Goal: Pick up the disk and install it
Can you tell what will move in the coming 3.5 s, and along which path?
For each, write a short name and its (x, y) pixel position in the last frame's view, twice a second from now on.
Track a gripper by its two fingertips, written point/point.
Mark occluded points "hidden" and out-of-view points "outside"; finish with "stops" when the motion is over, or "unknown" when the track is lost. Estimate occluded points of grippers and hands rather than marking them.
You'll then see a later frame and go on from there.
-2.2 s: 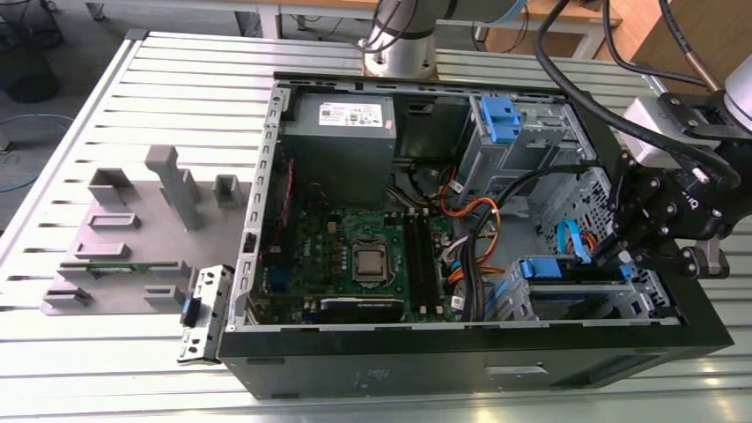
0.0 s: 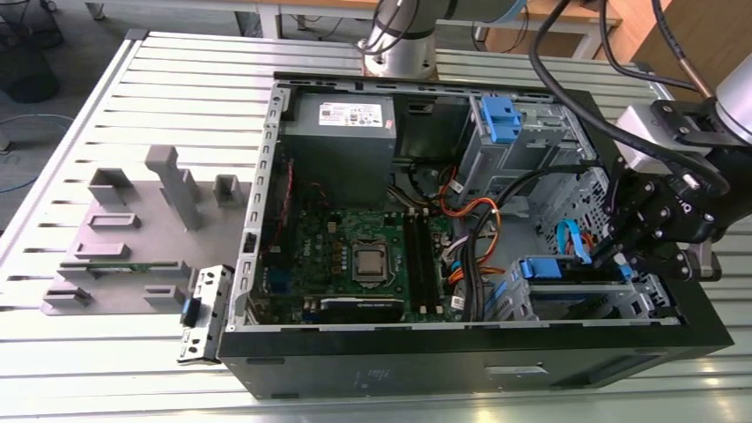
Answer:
gripper: (599, 258)/(602, 263) (599, 258)/(602, 264) (598, 256)/(602, 265) (598, 254)/(603, 267) (603, 250)/(608, 262) stops

